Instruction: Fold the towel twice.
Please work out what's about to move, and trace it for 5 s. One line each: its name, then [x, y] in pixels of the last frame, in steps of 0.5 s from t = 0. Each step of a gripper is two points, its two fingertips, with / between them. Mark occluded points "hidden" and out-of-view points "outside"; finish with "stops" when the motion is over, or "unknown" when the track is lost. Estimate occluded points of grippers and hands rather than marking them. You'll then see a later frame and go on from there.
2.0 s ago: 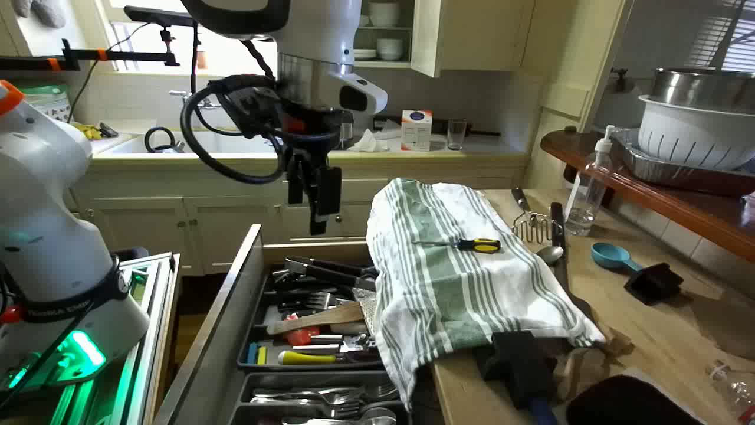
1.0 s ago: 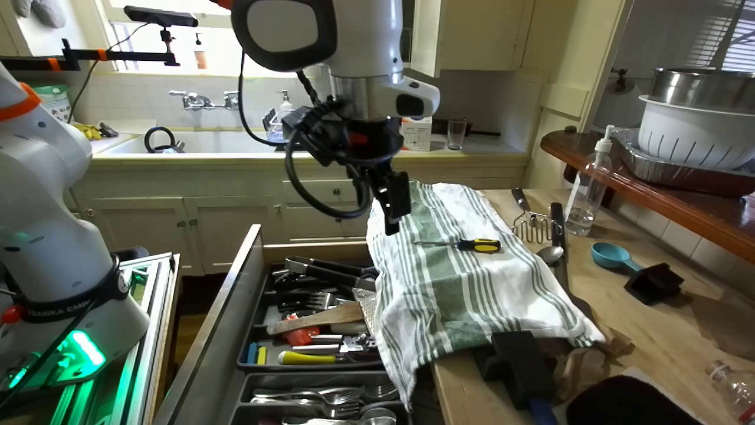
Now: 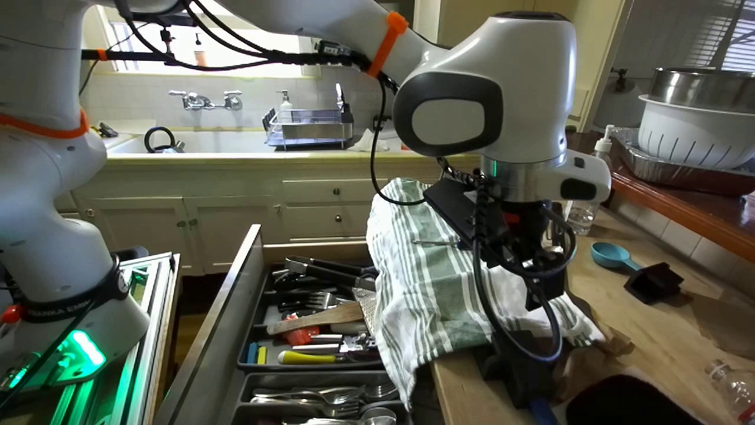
green and white striped towel: [460, 277] [460, 277] [460, 277] [460, 277] [460, 277] [456, 275] [441, 256] [433, 247] stops
gripper: [531, 308]/[493, 270] [536, 309]/[498, 270] [552, 330]/[515, 288] [572, 348]/[538, 302] [567, 347]/[551, 322] [548, 319]/[546, 315] [510, 233]/[508, 230] [455, 189]/[454, 187] [432, 194]/[428, 187] [446, 188]/[426, 174] [433, 177]/[410, 160]

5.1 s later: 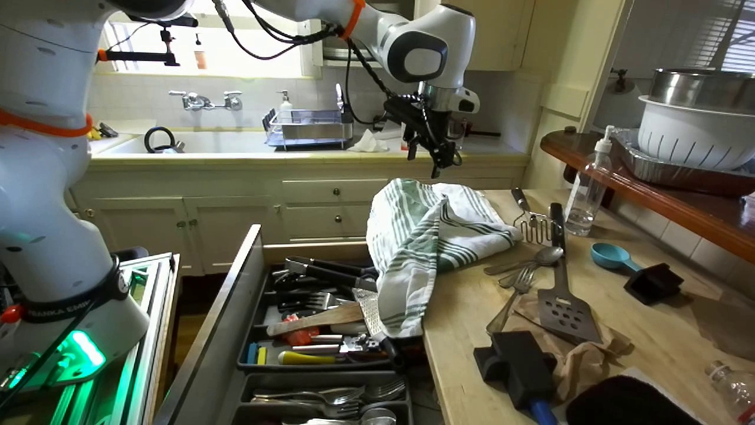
gripper: [434, 178]/[412, 161] [434, 172]/[412, 158] [414, 159]/[396, 156] [413, 161]/[395, 157] [411, 169]/[395, 165] [411, 178]/[400, 175] [415, 185]/[408, 184] [416, 182]/[414, 182] [431, 176]/[431, 176] [442, 177]/[441, 177] [451, 181]/[450, 181]

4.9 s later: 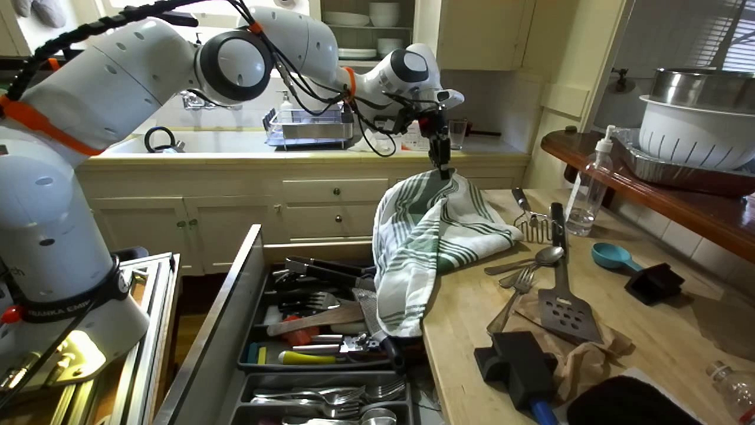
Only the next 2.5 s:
gripper: [447, 179]/[447, 179] [472, 205]/[472, 205] [455, 225]/[456, 226] [457, 220]/[459, 232] [454, 159]/[458, 171] [442, 148]/[445, 149]

